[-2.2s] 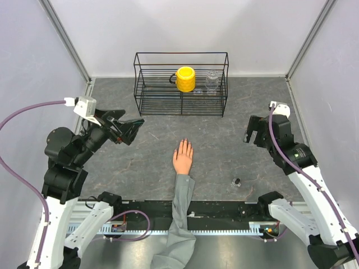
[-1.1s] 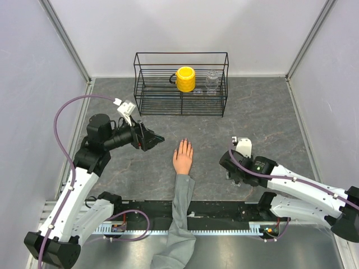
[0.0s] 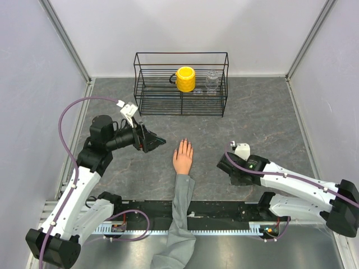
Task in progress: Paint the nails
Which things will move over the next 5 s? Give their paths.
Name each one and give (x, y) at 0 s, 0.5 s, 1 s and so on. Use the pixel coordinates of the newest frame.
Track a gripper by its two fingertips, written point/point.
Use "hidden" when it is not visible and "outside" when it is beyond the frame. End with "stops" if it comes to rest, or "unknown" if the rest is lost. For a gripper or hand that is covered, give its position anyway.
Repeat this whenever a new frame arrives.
nail polish bottle with black cap: hidden hidden hidden (196, 164) (192, 164) (188, 163) (187, 161) (185, 153) (182, 141) (180, 135) (180, 138)
robot's left gripper: (157, 135)/(165, 140) (158, 136)/(166, 141) (173, 150)/(177, 160) (181, 156)/(181, 173) (186, 156)/(185, 172) (187, 157)/(187, 171) (187, 159)/(187, 169) (187, 163)/(187, 165) (184, 142)/(185, 144) (184, 137)/(185, 139) (185, 141)/(185, 142)
robot's right gripper: (234, 181)/(242, 181) (236, 180)/(238, 180) (223, 164)/(223, 164) (202, 161)/(202, 161) (197, 160)/(197, 160) (193, 160)/(193, 160) (190, 158)/(190, 158) (189, 157)/(190, 156) (178, 144)/(191, 139) (180, 130)/(187, 129) (181, 132)/(183, 132)

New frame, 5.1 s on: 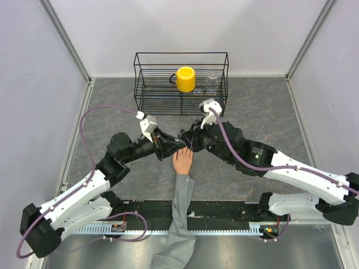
nail polish bottle with black cap: (179, 138) (173, 160) (174, 141) (168, 129) hidden (176, 152) (173, 166) hidden hidden (175, 155) (175, 146)
robot's left gripper: (185, 142)/(185, 144) (179, 169)/(178, 172) (180, 140)/(181, 142) (171, 127)/(172, 129) (172, 131)/(173, 134) (181, 164)/(180, 167) (183, 155)/(183, 158) (178, 138)/(179, 140) (177, 139)/(178, 142) (182, 160)/(182, 163) (182, 155)/(182, 158)
robot's right gripper: (180, 134)/(182, 133) (172, 162)/(172, 160) (168, 139)/(176, 126) (159, 124)/(173, 120) (169, 125)/(169, 125) (169, 156)/(169, 156) (170, 153)/(172, 144) (162, 133)/(175, 126) (173, 131)/(173, 131) (174, 152)/(174, 151) (176, 150)/(182, 137)

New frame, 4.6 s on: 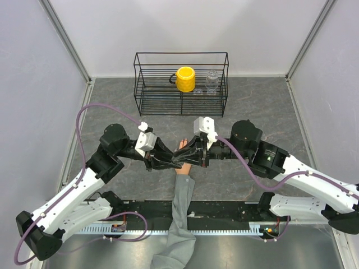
nail polish bottle with black cap: (176, 159) (175, 144) (174, 133) (174, 138) (176, 153) (177, 148) (173, 137) (171, 133) (173, 150) (173, 143) (172, 134)
robot's left gripper: (182, 163)/(181, 166) (182, 149)/(182, 151) (176, 136)/(177, 139) (177, 137)/(178, 140) (183, 156)/(182, 158) (183, 159)/(182, 162) (179, 138)/(180, 141) (176, 136)/(177, 138) (181, 158)/(180, 161) (180, 148)/(180, 151) (175, 137)/(176, 139)
robot's right gripper: (174, 155)/(174, 154) (177, 143)/(186, 130) (170, 133)/(183, 128) (172, 131)/(178, 130) (176, 147)/(176, 147) (177, 154)/(180, 141) (165, 132)/(179, 123) (169, 130)/(173, 128) (174, 150)/(174, 149) (180, 143)/(190, 129) (169, 135)/(186, 126)

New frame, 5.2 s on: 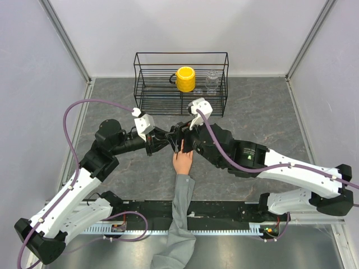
nail polish bottle with black cap: (172, 132) (172, 134) (168, 160) (172, 141) (169, 131) (169, 133) (171, 151) (170, 158) (168, 134) (166, 131) (167, 152)
robot's left gripper: (175, 136)/(175, 139) (176, 139)/(176, 142) (175, 166)/(173, 169) (178, 147)/(178, 150) (172, 133)/(173, 135) (175, 137)/(175, 140) (178, 155)/(178, 158) (176, 166)/(175, 169) (172, 137)/(173, 139) (170, 133)/(171, 136) (175, 155)/(174, 159)
robot's right gripper: (167, 134)/(180, 129) (173, 132)/(173, 132) (169, 159)/(169, 159) (175, 148)/(186, 132) (164, 134)/(175, 128) (168, 129)/(176, 125) (169, 145)/(170, 143) (167, 160)/(166, 154) (170, 134)/(187, 122) (165, 129)/(170, 127) (169, 148)/(169, 148)

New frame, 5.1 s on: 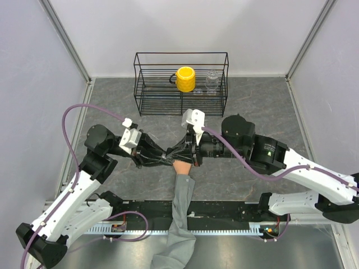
nail polish bottle with black cap: (167, 155) (168, 154) (172, 140) (172, 141) (172, 141) (172, 141) (173, 141) (172, 146) (171, 148) (171, 141) (169, 132)
robot's left gripper: (174, 160)/(173, 163) (174, 159)/(174, 163) (176, 145)/(176, 148) (175, 144)/(176, 147) (176, 144)/(176, 147) (176, 144)/(176, 146) (176, 143)/(176, 146) (177, 151)/(176, 153) (176, 160)/(175, 163) (175, 140)/(175, 143) (172, 136)/(173, 139)
robot's right gripper: (167, 152)/(167, 152) (167, 156)/(174, 136) (174, 134)/(188, 124) (171, 135)/(179, 130) (172, 137)/(179, 132) (170, 138)/(175, 135) (173, 136)/(173, 136) (172, 143)/(172, 143) (170, 154)/(171, 150) (174, 144)/(190, 129) (168, 133)/(180, 127)

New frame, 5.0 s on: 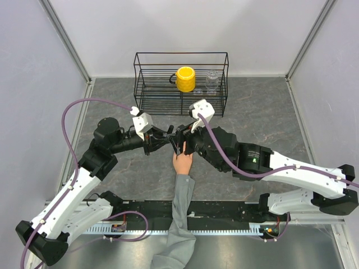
nail polish bottle with black cap: (169, 132) (170, 132) (170, 139) (167, 161) (169, 149) (170, 134) (170, 135) (170, 139) (170, 142) (170, 146) (170, 151)
robot's left gripper: (172, 136)/(173, 139) (172, 136)/(173, 139) (175, 143)/(175, 146) (174, 166)/(173, 169) (177, 152)/(176, 155) (173, 137)/(174, 140) (173, 138)/(174, 140) (173, 138)/(174, 140) (173, 138)/(174, 141) (175, 155)/(175, 158) (174, 161)/(173, 164)
robot's right gripper: (168, 135)/(181, 128) (167, 133)/(176, 129) (169, 134)/(170, 133) (164, 160)/(164, 159) (173, 158)/(179, 139) (169, 133)/(179, 127) (170, 133)/(178, 129) (167, 134)/(173, 131) (171, 132)/(171, 132) (172, 147)/(172, 147) (171, 151)/(171, 151)

